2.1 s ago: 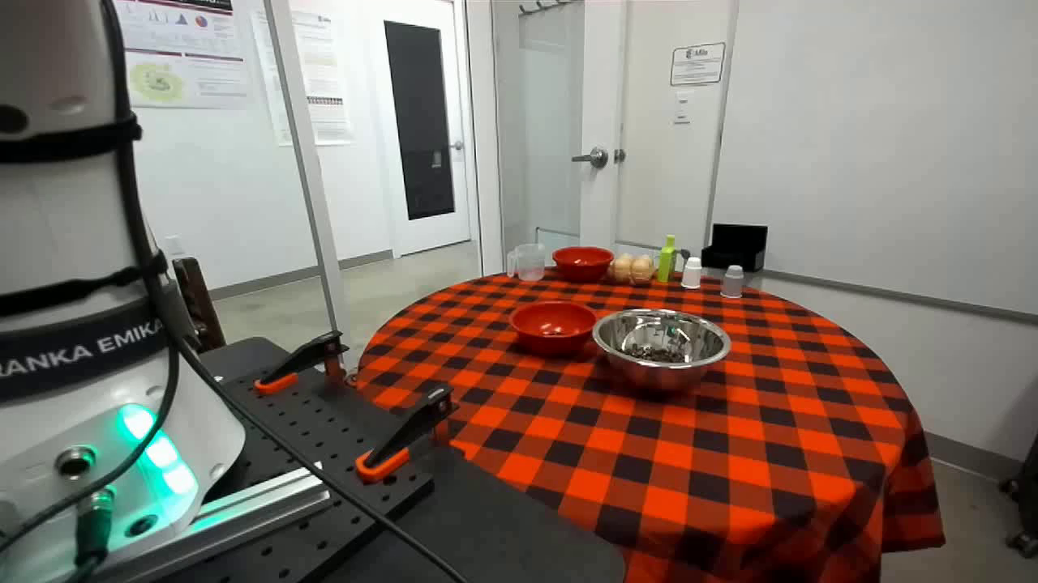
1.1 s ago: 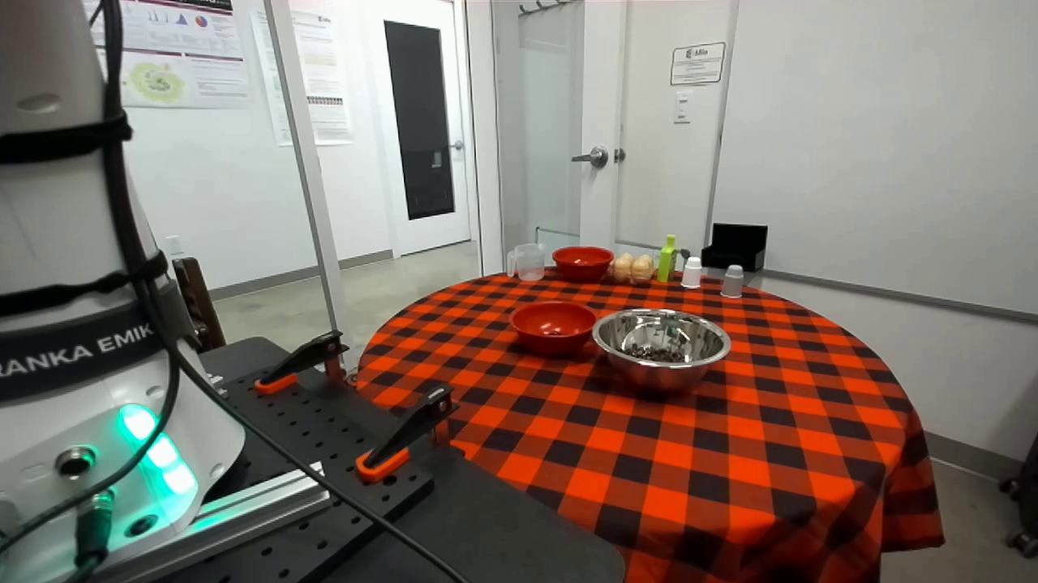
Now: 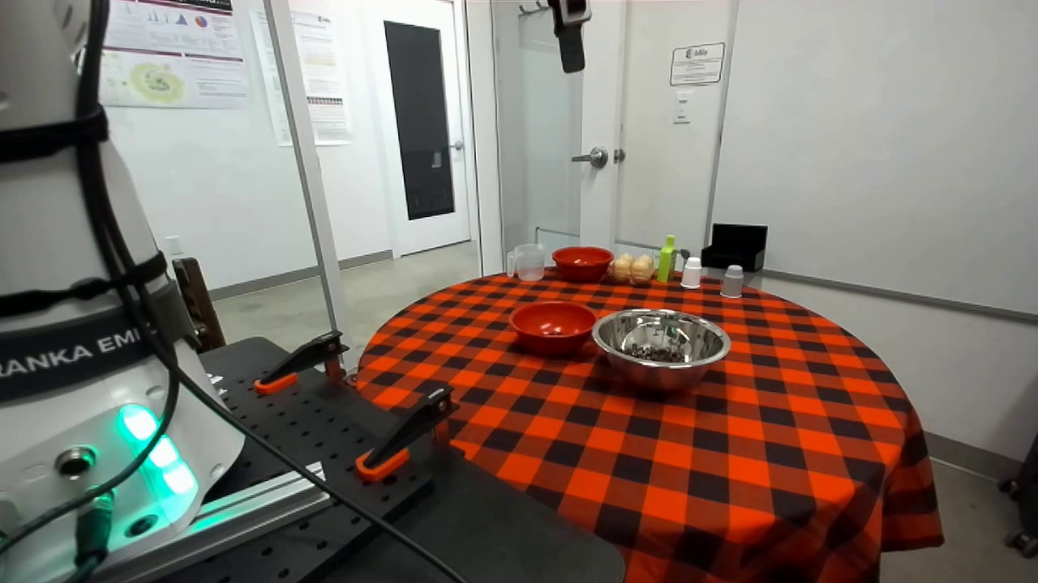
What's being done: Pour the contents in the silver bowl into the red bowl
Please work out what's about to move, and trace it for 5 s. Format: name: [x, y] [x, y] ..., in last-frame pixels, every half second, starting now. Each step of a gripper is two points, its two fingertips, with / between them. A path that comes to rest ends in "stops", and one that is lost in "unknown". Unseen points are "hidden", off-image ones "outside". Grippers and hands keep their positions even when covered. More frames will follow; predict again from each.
gripper: [590, 23]/[584, 70] [586, 30]/[577, 72] [629, 81]/[599, 102] [707, 158]/[659, 164] [747, 236]/[695, 226] [771, 288]/[715, 268] [761, 321]/[706, 298] [753, 347]/[700, 321] [741, 370]/[689, 342] [728, 371]/[685, 347] [716, 368]/[697, 357]

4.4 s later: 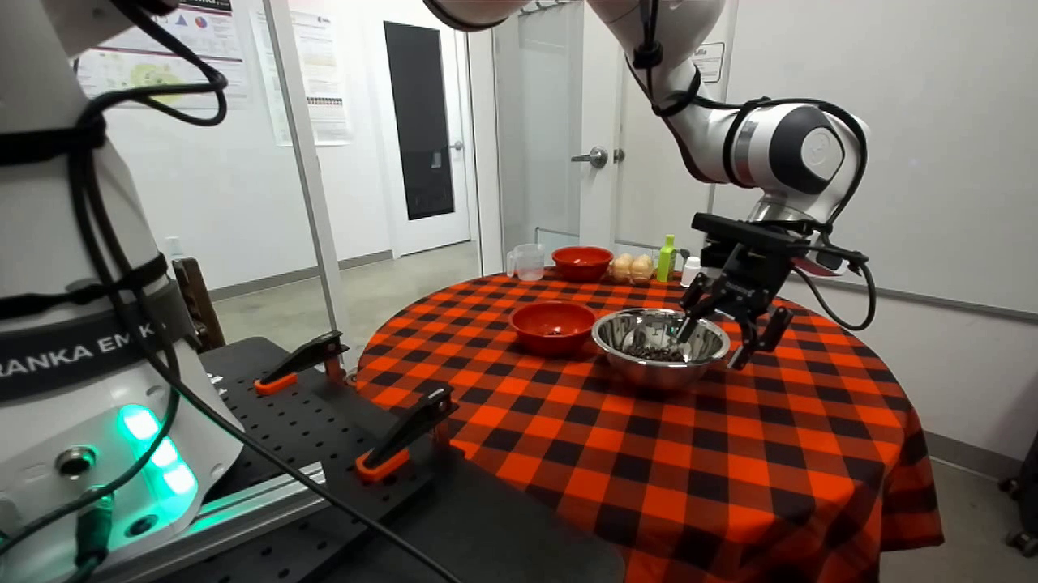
silver bowl: [660, 350] [658, 349] [657, 348] [655, 346] [660, 344] [677, 330] [691, 313] [687, 296] [669, 272] [651, 259] [633, 268]
gripper: [731, 372]/[683, 345] [717, 368]/[697, 356] [726, 374]/[688, 351] [718, 377]/[689, 360] [707, 367]/[702, 364] [726, 347]/[723, 345] [745, 329]/[741, 327] [743, 299]/[739, 298] [724, 254]/[720, 254] [689, 238]/[686, 239] [656, 250]/[653, 251]

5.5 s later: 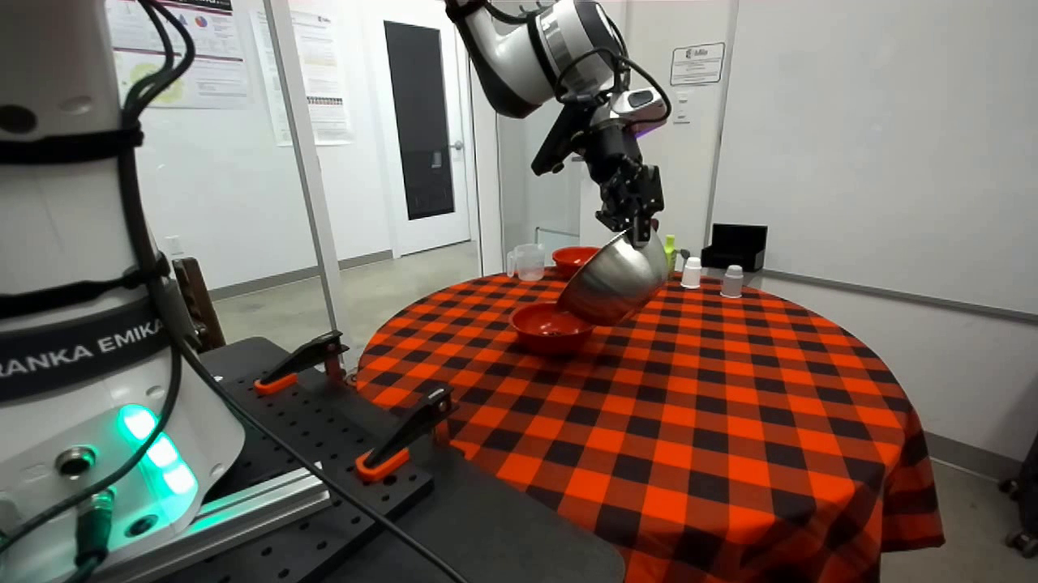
silver bowl: [615, 279] [612, 266] [603, 260] [599, 255] [596, 249] [594, 249] stops
gripper: [648, 251]/[645, 252] [643, 236]/[640, 238] [626, 227]/[624, 229] [621, 218]/[620, 221] [613, 214]/[611, 216] [607, 212]/[606, 215] [606, 211]/[605, 213] [607, 209]/[606, 212] [606, 206]/[605, 209] stops

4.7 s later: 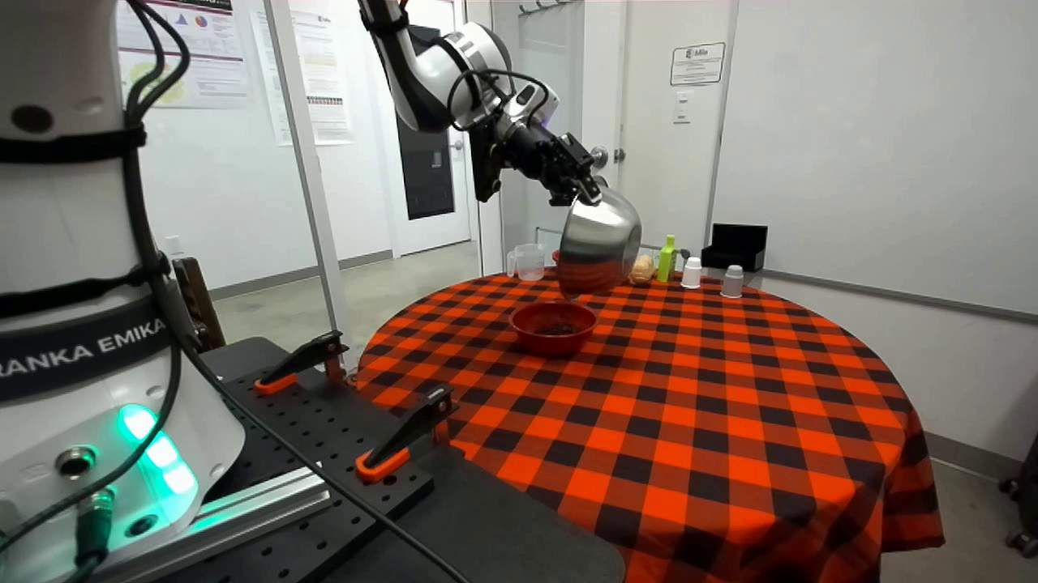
silver bowl: [597, 241] [592, 241] [590, 233] [590, 226] [592, 217] [594, 207] [596, 196] [599, 180] [588, 188] [587, 206] [618, 209]
gripper: [605, 202]/[604, 205] [598, 201]/[598, 204] [594, 196]/[594, 199] [591, 187]/[590, 190] [589, 177]/[589, 179] [588, 165]/[588, 168] [588, 157]/[588, 160] [583, 139]/[584, 142] [571, 144]/[572, 147] [579, 161]/[579, 165] [623, 167]/[621, 170]

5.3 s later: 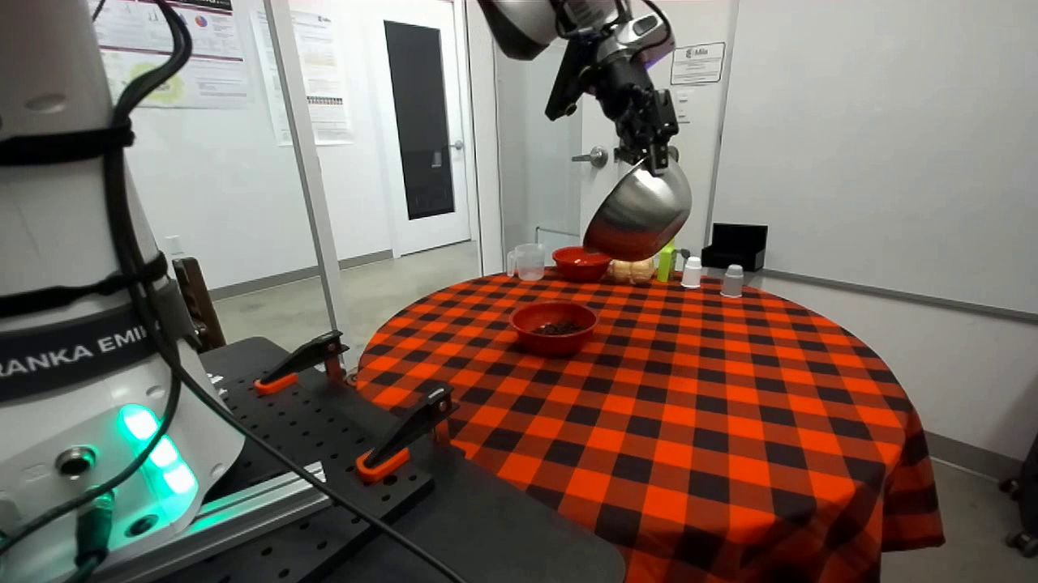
silver bowl: [639, 211] [644, 232] [641, 255] [668, 275] [684, 303] [697, 326] [710, 329] stops
gripper: [668, 178]/[665, 180] [682, 216]/[679, 217] [671, 260]/[669, 259] [706, 289]/[703, 287] [713, 319]/[711, 317] [717, 347]/[716, 345] [733, 358]/[726, 349] [753, 357]/[732, 333] [791, 317]/[745, 295] [741, 240]/[690, 224] [690, 195]/[638, 181]

